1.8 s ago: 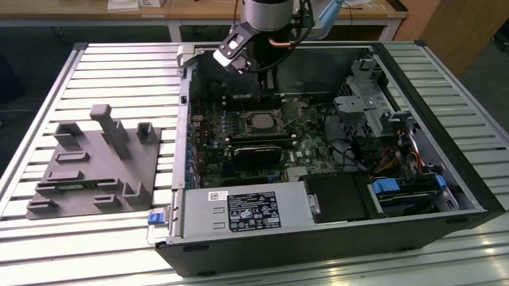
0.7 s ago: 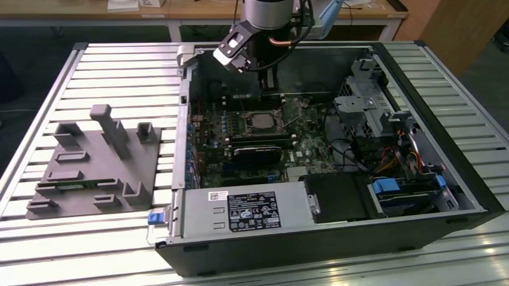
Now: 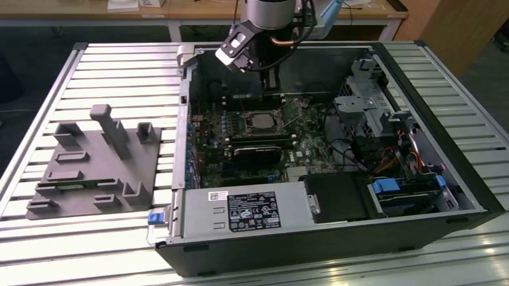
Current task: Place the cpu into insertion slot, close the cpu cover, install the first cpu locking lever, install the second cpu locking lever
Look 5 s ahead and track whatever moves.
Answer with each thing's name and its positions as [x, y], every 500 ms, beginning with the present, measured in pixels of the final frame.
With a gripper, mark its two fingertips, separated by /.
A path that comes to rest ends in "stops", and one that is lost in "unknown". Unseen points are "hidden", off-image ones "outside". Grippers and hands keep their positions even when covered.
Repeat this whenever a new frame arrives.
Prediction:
gripper: [267, 106]/[267, 106] [269, 106]/[269, 106] [270, 106]/[270, 106] [272, 106]/[272, 106] [274, 106]/[274, 106] [275, 106]/[275, 106] [278, 106]/[278, 105] [281, 105]/[281, 105] [285, 105]/[285, 105] [289, 105]/[289, 105] [294, 105]/[294, 104]

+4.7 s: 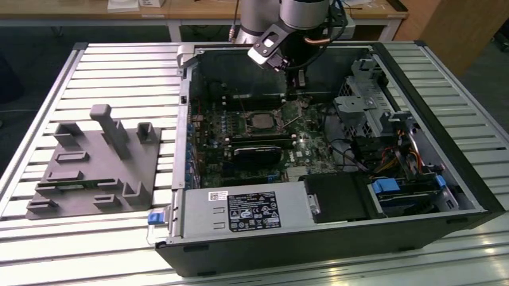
gripper: [291, 105]/[291, 105] [296, 104]/[296, 104] [300, 104]/[300, 104] [305, 104]/[305, 104] [309, 104]/[309, 103] [311, 105]/[311, 105] [310, 108]/[310, 107] [309, 110]/[309, 110] stops

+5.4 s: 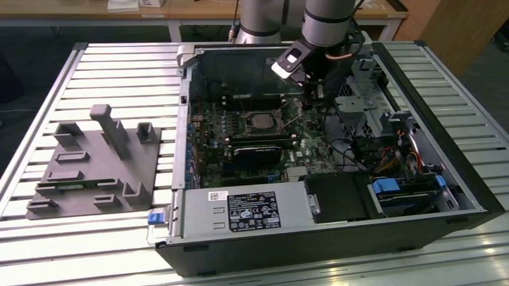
metal CPU socket cover: [289, 112] [289, 112] [288, 110] [285, 110] [282, 110] [279, 110] [277, 110] [275, 110] stops
gripper: [306, 113]/[306, 113] [304, 113]/[304, 113] [302, 113]/[302, 113] [298, 113]/[298, 113] [293, 114]/[293, 113] [288, 114]/[288, 114] [283, 114]/[283, 114] [282, 114]/[282, 114] stops

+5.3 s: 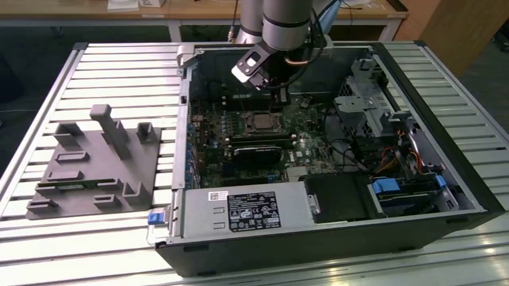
metal CPU socket cover: [270, 114] [264, 119] stops
gripper: [276, 116]/[276, 116] [271, 117]/[271, 117] [267, 119]/[267, 118] [265, 120]/[265, 120] stops

